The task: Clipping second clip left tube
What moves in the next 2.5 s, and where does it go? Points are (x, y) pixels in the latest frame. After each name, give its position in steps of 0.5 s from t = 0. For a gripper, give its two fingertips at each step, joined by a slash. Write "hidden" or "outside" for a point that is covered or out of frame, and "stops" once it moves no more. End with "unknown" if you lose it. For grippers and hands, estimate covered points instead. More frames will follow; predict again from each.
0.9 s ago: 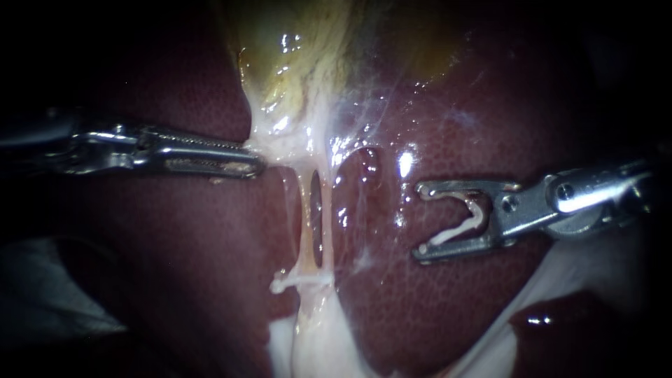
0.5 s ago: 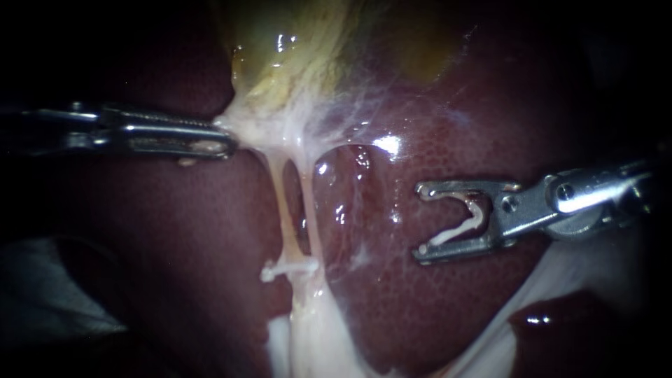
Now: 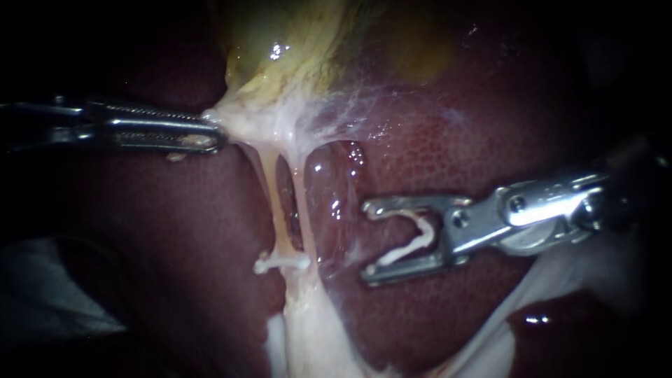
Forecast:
white surgical clip: (404, 237) (327, 252) (323, 254) (285, 256) (275, 269) (271, 267)
white surgical clip: (281, 262) (282, 264) (285, 264) (278, 268) (272, 279) (274, 288)
right gripper: (365, 209)/(364, 277) (294, 225)/(288, 288) (294, 230)/(289, 287) (246, 236)/(249, 292) (234, 252)/(236, 303) (231, 266)/(232, 283)

